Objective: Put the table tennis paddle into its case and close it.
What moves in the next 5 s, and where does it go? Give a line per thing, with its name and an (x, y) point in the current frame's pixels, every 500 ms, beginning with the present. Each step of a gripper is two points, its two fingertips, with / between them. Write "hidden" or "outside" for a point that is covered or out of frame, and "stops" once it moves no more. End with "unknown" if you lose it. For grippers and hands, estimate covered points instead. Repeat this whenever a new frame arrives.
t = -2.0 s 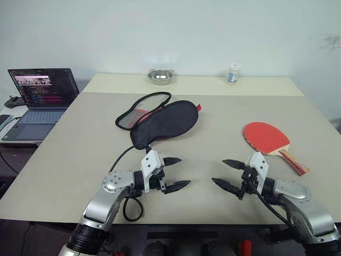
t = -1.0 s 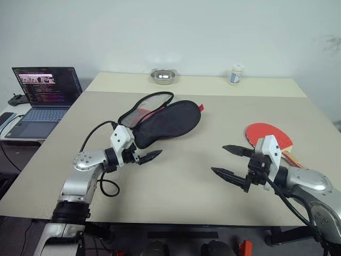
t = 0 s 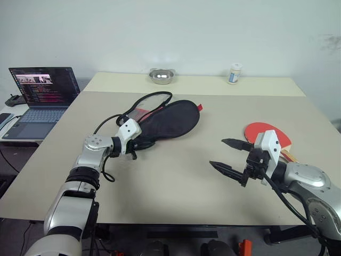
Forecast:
black and red paddle case: (159, 119) (174, 124) (191, 125) (201, 129) (198, 133) (191, 137) (188, 137) (187, 136) (186, 135) (188, 133) (200, 135)
left gripper: (153, 140)/(155, 143) (176, 148)/(178, 150) (198, 150)/(201, 152) (211, 149)/(215, 154) (210, 143)/(217, 156) (185, 131)/(191, 148) (166, 132)/(168, 154) (160, 140)/(161, 161) (161, 140)/(162, 161) (165, 142)/(167, 164) (170, 145)/(171, 168)
right gripper: (221, 140)/(209, 162) (228, 140)/(215, 161) (236, 142)/(224, 163) (244, 141)/(231, 160) (253, 133)/(237, 148) (237, 144)/(220, 153) (206, 161)/(191, 168) (193, 162)/(180, 167) (188, 157)/(181, 161) (197, 154)/(195, 157) (220, 155)/(218, 158)

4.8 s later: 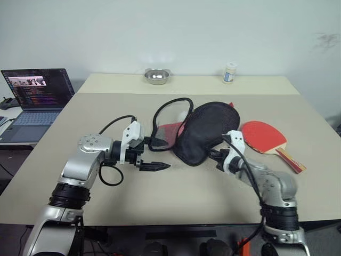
black and red paddle case: (193, 131) (209, 142) (205, 139) (202, 137) (202, 137) (203, 137) (202, 137) stops
red table tennis paddle: (268, 141) (268, 141) (268, 141) (268, 141) (269, 142) (271, 142) (269, 141) (266, 140) (254, 135) (236, 130) (218, 124)
left gripper: (168, 143)/(171, 166) (172, 148)/(172, 170) (173, 149)/(173, 172) (174, 151)/(175, 174) (180, 147)/(181, 170) (188, 143)/(189, 166) (186, 145)/(187, 168) (186, 145)/(187, 168) (184, 142)/(186, 165) (182, 139)/(184, 161) (179, 135)/(182, 157)
right gripper: (209, 151)/(207, 154) (238, 162)/(236, 165) (238, 154)/(237, 157) (239, 146)/(238, 148) (268, 141)/(253, 148) (293, 150)/(274, 154) (289, 151)/(272, 155) (281, 151)/(271, 153) (264, 148)/(260, 149) (243, 144)/(239, 146) (223, 140)/(219, 142)

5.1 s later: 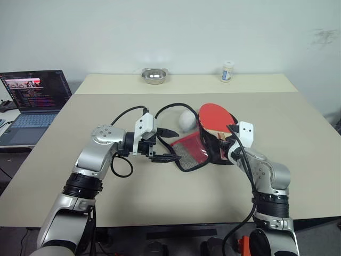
black and red paddle case: (200, 137) (200, 136) (200, 135) (200, 135) (200, 135) (200, 135) (207, 135) (226, 136) (229, 136) (228, 136) (225, 135)
red table tennis paddle: (218, 126) (219, 126) (220, 127) (221, 127) (221, 128) (221, 129) (227, 129) (232, 131) (231, 131) (228, 130) (225, 129)
white and blue plush zipper charm: (188, 121) (188, 120) (188, 120) (189, 120) (189, 120) (189, 120) (195, 120) hidden hidden hidden (193, 119)
left gripper: (180, 135)/(182, 157) (178, 137)/(181, 158) (177, 138)/(180, 160) (176, 139)/(180, 161) (164, 145)/(168, 162) (152, 151)/(156, 163) (159, 147)/(161, 150) (223, 117)/(225, 119) (223, 116)/(224, 118) (204, 123)/(205, 125) (192, 128)/(193, 130)
right gripper: (223, 141)/(218, 143) (223, 141)/(219, 143) (224, 142)/(219, 144) (225, 142)/(220, 144) (230, 135)/(218, 143) (235, 129)/(217, 142) (242, 136)/(229, 156) (253, 139)/(239, 160) (255, 136)/(240, 154) (253, 133)/(238, 146) (251, 132)/(235, 141)

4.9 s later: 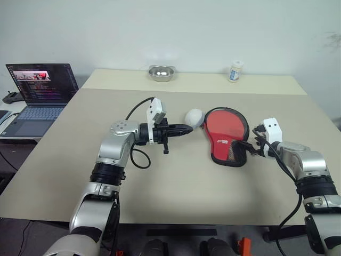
black and red paddle case: (226, 135) (219, 134) (214, 133) (188, 154) (186, 167) (196, 174) (202, 178) stops
red table tennis paddle: (227, 130) (219, 128) (213, 129) (186, 147) (184, 159) (194, 166) (200, 170) stops
white and blue plush zipper charm: (194, 119) (187, 119) (183, 120) (139, 130) (129, 142) (139, 146) (145, 149) (142, 151) (142, 153) (145, 153) (146, 153)
left gripper: (192, 128)/(193, 130) (192, 129)/(192, 131) (178, 139)/(179, 141) (175, 150)/(176, 152) (175, 156)/(176, 158) (176, 158)/(176, 160) (177, 159)/(177, 161) (178, 154)/(178, 157) (160, 136)/(166, 149) (146, 132)/(154, 149) (146, 140)/(152, 153)
right gripper: (253, 131)/(237, 141) (243, 137)/(227, 140) (223, 140)/(220, 142) (199, 159)/(197, 161) (199, 171)/(198, 174) (211, 179)/(209, 182) (219, 180)/(215, 185) (225, 162)/(213, 176) (204, 156)/(191, 170) (193, 154)/(179, 168) (193, 153)/(179, 168)

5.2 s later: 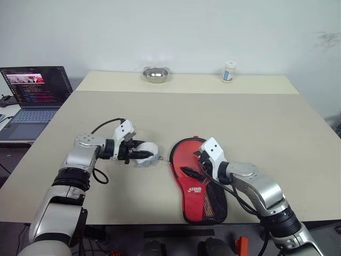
white and blue plush zipper charm: (146, 154) (154, 146) (175, 124) (198, 121) (229, 129) (233, 137) (231, 143) (231, 146) (233, 146) (234, 146) (235, 146)
left gripper: (148, 143)/(154, 155) (155, 139)/(160, 144) (175, 117)/(180, 121) (200, 115)/(204, 118) (230, 123)/(234, 127) (237, 131)/(242, 137) (219, 113)/(231, 125) (198, 96)/(213, 106) (198, 117)/(208, 131) (200, 135)/(208, 152) (202, 149)/(207, 169)
right gripper: (193, 153)/(180, 167) (195, 156)/(182, 171) (195, 157)/(182, 173) (194, 158)/(181, 175) (194, 161)/(181, 178) (193, 160)/(180, 178) (195, 157)/(181, 175) (197, 154)/(183, 170) (210, 148)/(197, 164) (224, 142)/(212, 156) (234, 138)/(224, 149)

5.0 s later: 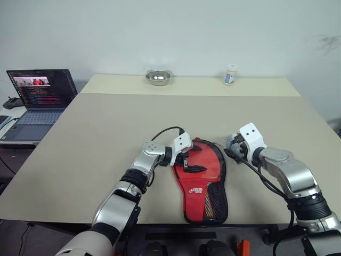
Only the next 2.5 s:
white and blue plush zipper charm: (235, 146) (237, 149) (247, 181) (257, 238) (255, 242) (217, 247)
left gripper: (202, 149)/(207, 169) (203, 150)/(208, 170) (207, 153)/(211, 172) (209, 155)/(214, 174) stops
right gripper: (234, 138)/(224, 149) (236, 146)/(233, 152) (249, 179)/(246, 186) (257, 230)/(254, 244) (256, 230)/(255, 251) (259, 174)/(252, 201)

